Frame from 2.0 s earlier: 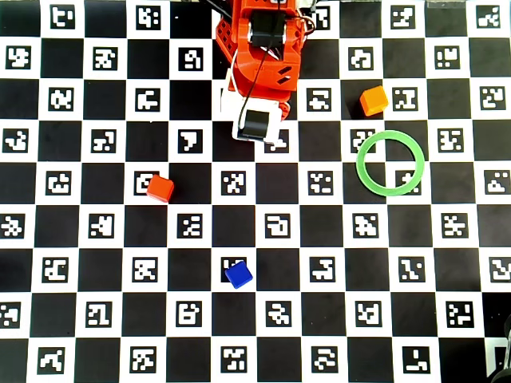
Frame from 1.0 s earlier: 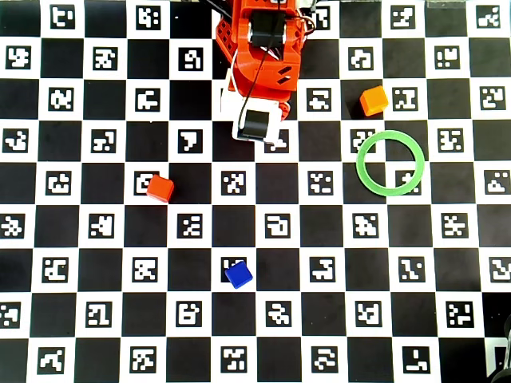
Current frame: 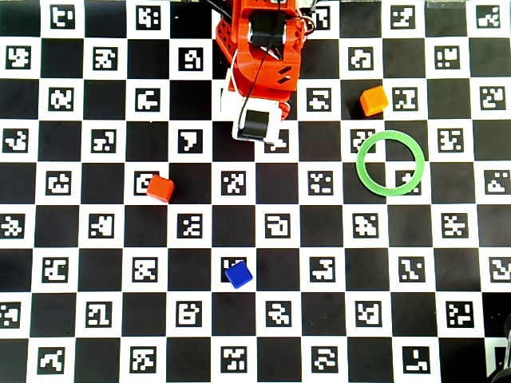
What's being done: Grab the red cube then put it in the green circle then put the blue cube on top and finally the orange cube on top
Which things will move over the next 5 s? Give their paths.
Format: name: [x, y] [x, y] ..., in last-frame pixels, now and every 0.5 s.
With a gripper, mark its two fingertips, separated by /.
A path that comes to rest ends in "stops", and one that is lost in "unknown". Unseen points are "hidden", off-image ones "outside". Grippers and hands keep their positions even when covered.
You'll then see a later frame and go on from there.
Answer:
red robot gripper: [263, 108]/[264, 102] [263, 108]/[264, 102] [263, 108]/[264, 102] [263, 111]/[263, 106] [264, 114]/[261, 110] [264, 121]/[260, 115] [263, 132]/[259, 124] [240, 157]/[243, 135] [192, 186]/[202, 150] [151, 203]/[169, 161] [135, 211]/[157, 167]

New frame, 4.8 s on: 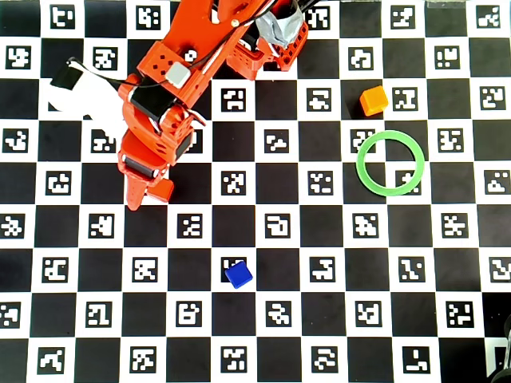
red robot gripper: [133, 210]/[155, 166] [140, 212]/[160, 169] [143, 215]/[162, 174] [147, 215]/[164, 177] [154, 209]/[166, 178] [159, 201]/[167, 179] [161, 198]/[170, 176] [172, 194]/[181, 172] [228, 189]/[232, 166] [327, 171]/[315, 151] [373, 166]/[359, 147]

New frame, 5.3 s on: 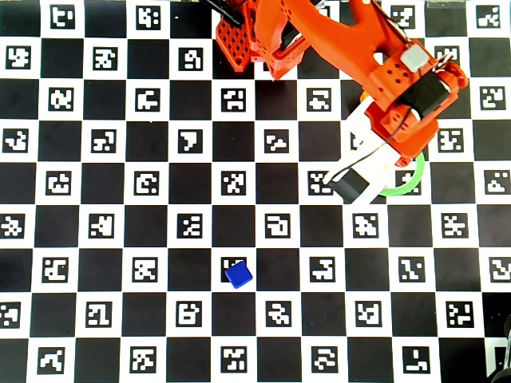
red robot gripper: [402, 163]/[386, 144] [400, 167]/[387, 146] [398, 171]/[389, 148] [396, 174]/[390, 149] [392, 173]/[386, 148] [397, 173]/[391, 148] [397, 173]/[391, 148] [394, 172]/[388, 146] [392, 181]/[388, 145] [388, 189]/[387, 144] [381, 197]/[383, 147]

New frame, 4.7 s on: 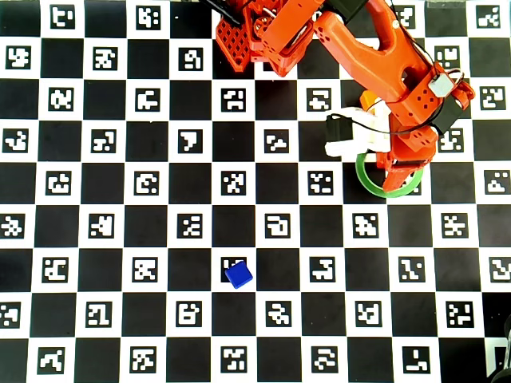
red robot gripper: [386, 191]/[386, 144] [378, 202]/[381, 149] [365, 217]/[372, 158] [311, 253]/[334, 196] [246, 289]/[283, 244] [224, 298]/[261, 261] [217, 296]/[254, 265] [216, 293]/[250, 267] [223, 288]/[249, 268] [228, 281]/[249, 268] [228, 276]/[249, 262]

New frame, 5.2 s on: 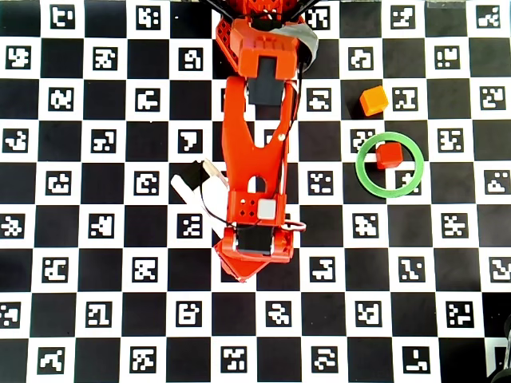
blue cube: hidden hidden hidden hidden [390, 137] [394, 149] [395, 150] [395, 151] [394, 151] stops
red robot gripper: [228, 271]/[249, 257] [249, 243]/[267, 225] [308, 204]/[318, 180] [359, 171]/[361, 145] [391, 152]/[390, 125] [395, 165]/[394, 137] [396, 166]/[394, 138] [396, 167]/[394, 139] [394, 171]/[393, 139] [390, 181]/[392, 138] [386, 190]/[391, 136]

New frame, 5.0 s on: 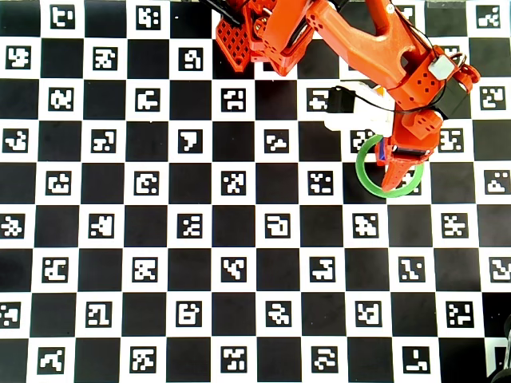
red robot gripper: [386, 190]/[391, 136] [384, 196]/[390, 135] [372, 199]/[382, 132] [331, 199]/[342, 134] [311, 201]/[316, 136] [324, 174]/[324, 107] [366, 139]/[357, 77] [396, 114]/[376, 62] [409, 111]/[383, 65] [402, 117]/[377, 77] [390, 131]/[373, 89]

